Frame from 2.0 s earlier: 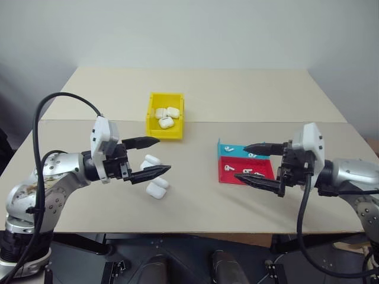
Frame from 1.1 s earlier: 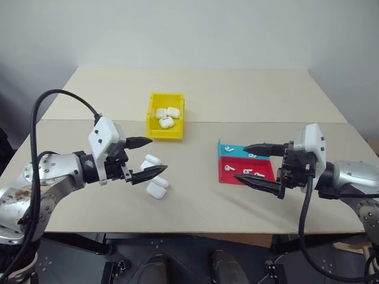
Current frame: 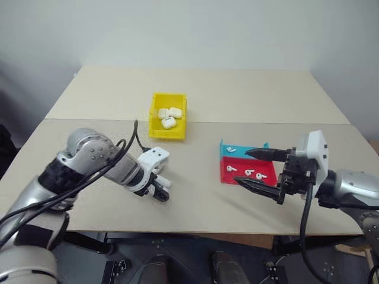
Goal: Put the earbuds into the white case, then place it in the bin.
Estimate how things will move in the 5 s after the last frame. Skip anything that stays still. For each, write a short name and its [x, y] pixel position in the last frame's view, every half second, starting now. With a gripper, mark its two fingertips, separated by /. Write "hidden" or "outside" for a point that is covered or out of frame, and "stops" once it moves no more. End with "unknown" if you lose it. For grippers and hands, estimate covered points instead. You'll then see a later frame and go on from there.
white earbud case: [158, 188] [160, 186] [155, 174] [178, 121] [184, 136] [183, 146] [182, 156] stops
left gripper: [153, 179]/[168, 198] [158, 183]/[168, 195] [150, 172]/[160, 185] [177, 119]/[193, 134] [183, 131]/[196, 152] [182, 140]/[194, 163] [181, 148]/[192, 174] stops
right gripper: [245, 153]/[233, 178] [243, 154]/[232, 180] [243, 153]/[232, 178] [248, 141]/[235, 167] [243, 149]/[239, 171] [237, 157]/[240, 174] [232, 164]/[242, 177] [237, 164]/[243, 178] [238, 165]/[240, 179] [238, 164]/[237, 178] [235, 165]/[234, 177]

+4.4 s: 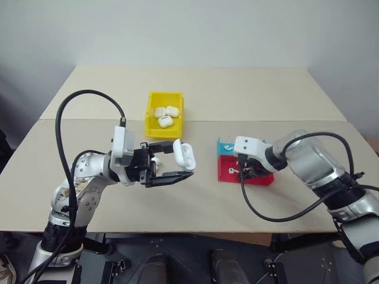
white earbud case: [184, 155] [184, 155] [183, 155] [182, 154] [184, 154] [203, 138] [208, 134] [209, 136] [204, 136] [198, 136] [190, 136]
white earbud: [233, 171] [233, 171] [233, 171] [233, 171] [233, 169] [230, 110] [209, 121] [210, 123] [205, 126] [200, 128] [192, 130]
left gripper: [182, 146]/[194, 173] [182, 146]/[193, 173] [181, 146]/[193, 173] [181, 146]/[192, 173] [182, 145]/[194, 172] [200, 131]/[214, 158] [205, 129]/[219, 154] [206, 131]/[219, 156] [201, 131]/[215, 156] [195, 130]/[209, 154] [188, 131]/[202, 154]
right gripper: [238, 164]/[237, 178] [236, 165]/[235, 177] [233, 166]/[232, 176] [232, 168]/[229, 176] [232, 166]/[229, 172] [230, 99]/[227, 104] [208, 115]/[204, 120] [208, 117]/[204, 123] [222, 113]/[214, 126] [238, 109]/[227, 129] [239, 116]/[231, 136]

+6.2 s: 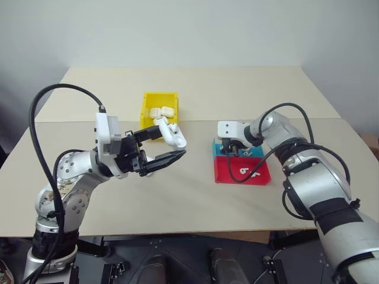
white earbud case: [173, 134] [179, 133] [199, 132] [211, 135] [210, 136] [211, 136] [211, 134] [214, 137] [218, 143] stops
white earbud: [174, 128] [181, 127] [202, 126] [213, 128] [214, 130] [214, 129] [214, 128] [216, 131] [220, 137] stops
white earbud: [224, 149] [228, 131] [233, 104] [212, 127] [215, 138] [215, 140] [216, 140] [219, 142] [223, 148] [221, 148] [220, 149]
left gripper: [169, 129]/[186, 151] [176, 128]/[192, 151] [197, 127]/[210, 152] [208, 130]/[221, 156] [208, 131]/[220, 158] [208, 131]/[220, 157] [208, 129]/[220, 155] [211, 132]/[223, 157] [216, 137]/[226, 160] [214, 136]/[224, 160] [212, 136]/[223, 161]
right gripper: [223, 146]/[221, 151] [228, 127]/[226, 132] [234, 98]/[230, 102] [213, 121]/[209, 126] [217, 130]/[213, 136] [218, 131]/[212, 143] [223, 126]/[215, 147] [227, 112]/[223, 121] [195, 119]/[192, 122] [199, 114]/[197, 117] [203, 114]/[201, 118]

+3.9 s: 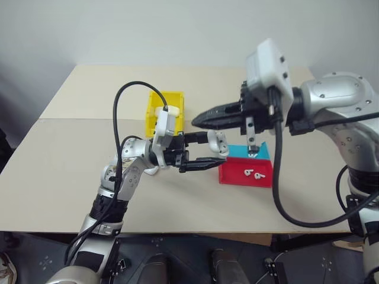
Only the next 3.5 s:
white earbud case: [218, 143] [216, 143] [214, 143] [217, 146] [212, 134] [177, 107] [167, 117] [165, 120]
white earbud: [220, 137] [219, 138] [217, 138] [217, 141] [211, 129] hidden hidden hidden
left gripper: [216, 137]/[227, 160] [214, 136]/[225, 160] [212, 136]/[223, 160] [213, 138]/[223, 161] [209, 126]/[219, 149] [171, 104]/[188, 112] [160, 114]/[176, 116] [156, 112]/[179, 111]
right gripper: [194, 120]/[191, 123] [198, 115]/[196, 118] [203, 109]/[201, 113] [202, 133]/[200, 137] [226, 118]/[225, 121] [236, 119]/[234, 122] [230, 117]/[228, 120] [228, 122]/[227, 124]

